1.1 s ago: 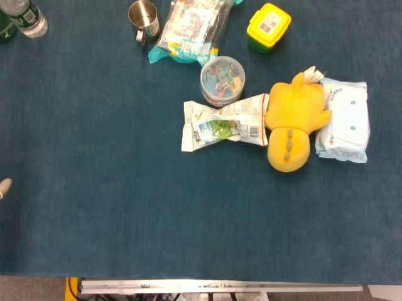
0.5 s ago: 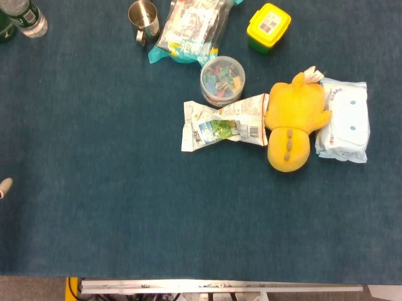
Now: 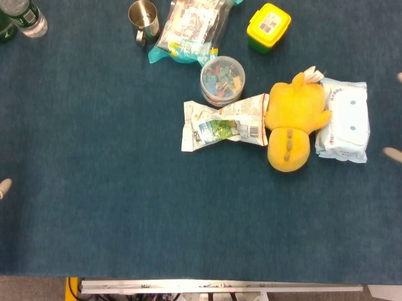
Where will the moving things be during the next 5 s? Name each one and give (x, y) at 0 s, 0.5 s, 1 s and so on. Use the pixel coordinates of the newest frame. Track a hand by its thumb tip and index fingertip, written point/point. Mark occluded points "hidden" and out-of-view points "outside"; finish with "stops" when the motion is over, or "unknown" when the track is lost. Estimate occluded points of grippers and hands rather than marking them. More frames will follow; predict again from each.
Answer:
left robot hand: (9, 181)/(0, 132) (7, 183)/(0, 133) (4, 183)/(0, 134) (1, 183)/(0, 134) (0, 184)/(0, 135) outside (0, 184)/(0, 135) outside (0, 184)/(0, 135) stops
right robot hand: (384, 150)/(398, 76) (328, 138)/(335, 70) (294, 133)/(296, 71) (273, 132)/(273, 73) (270, 127)/(272, 70) (271, 121)/(274, 64) (263, 123)/(265, 66) (260, 123)/(263, 68) (271, 115)/(276, 61) (281, 104)/(290, 47) (281, 108)/(288, 51)

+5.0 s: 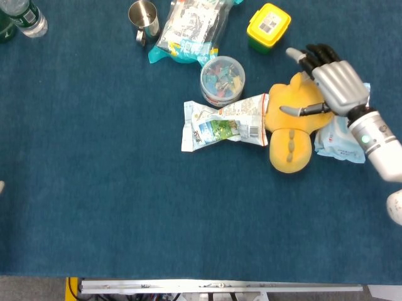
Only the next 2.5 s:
right robot hand: (281, 108)/(288, 51) (268, 108)/(274, 60) (274, 99)/(281, 53) (309, 103)/(321, 48) (362, 117)/(380, 47) outside

